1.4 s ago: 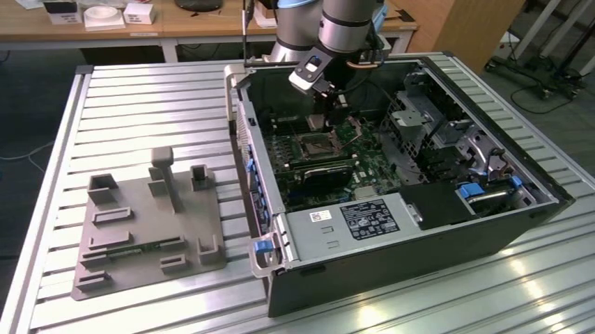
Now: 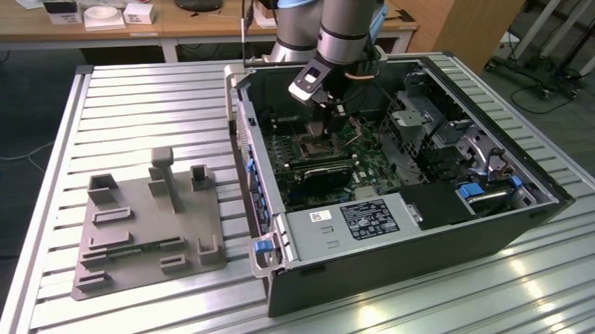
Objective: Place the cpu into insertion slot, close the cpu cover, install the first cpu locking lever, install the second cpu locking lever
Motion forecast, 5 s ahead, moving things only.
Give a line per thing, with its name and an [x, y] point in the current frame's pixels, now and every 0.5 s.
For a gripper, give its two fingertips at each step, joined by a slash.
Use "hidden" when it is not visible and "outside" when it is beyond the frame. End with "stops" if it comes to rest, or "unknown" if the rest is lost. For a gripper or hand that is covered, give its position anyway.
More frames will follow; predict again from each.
cpu chip: [318, 129] [317, 132] [317, 135] [316, 137] [316, 139] stops
gripper: [326, 141]/[319, 126] [326, 144]/[319, 129] [325, 147]/[318, 132] [325, 149]/[318, 134] [325, 150]/[318, 135] stops

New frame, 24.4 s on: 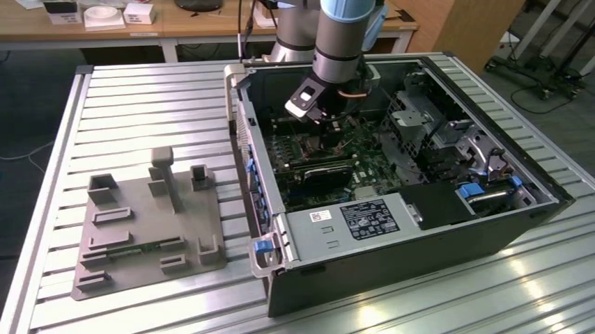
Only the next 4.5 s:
gripper: [323, 155]/[316, 138] [324, 154]/[316, 138] [325, 152]/[317, 135] [325, 150]/[317, 134] [324, 148]/[318, 135] [323, 145]/[320, 138] [321, 142]/[321, 141] stops

